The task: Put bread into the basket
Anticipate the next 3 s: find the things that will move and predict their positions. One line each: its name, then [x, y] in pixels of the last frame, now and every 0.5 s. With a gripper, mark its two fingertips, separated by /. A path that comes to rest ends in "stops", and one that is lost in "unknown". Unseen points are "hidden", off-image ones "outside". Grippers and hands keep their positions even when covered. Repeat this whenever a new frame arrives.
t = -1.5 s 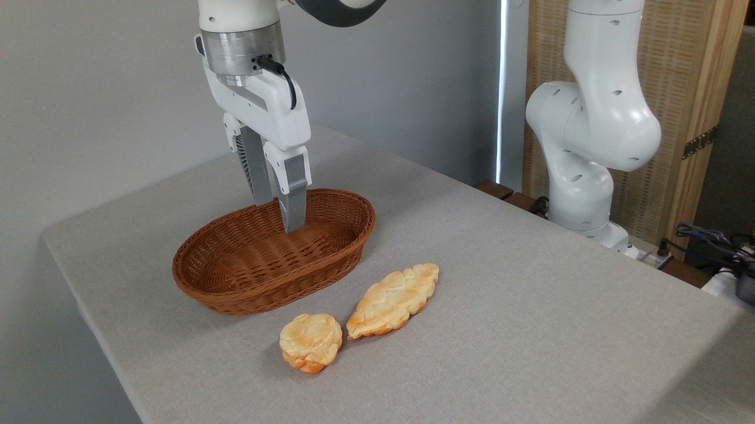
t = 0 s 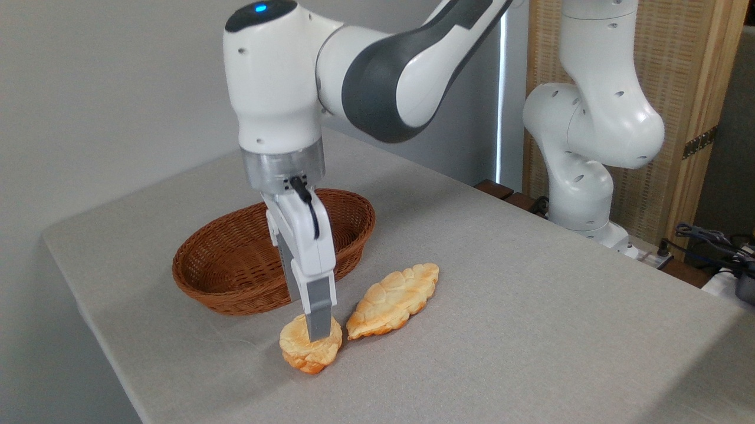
round bread roll: [310, 343] [298, 340] [287, 337] [264, 319] [230, 260] [243, 248] [248, 263]
robot gripper: [319, 340]/[297, 303] [306, 345]/[288, 309] [293, 349]/[280, 315] [270, 337]/[260, 306] [237, 276]/[230, 248] [248, 257]/[240, 229] [251, 263]/[241, 231]

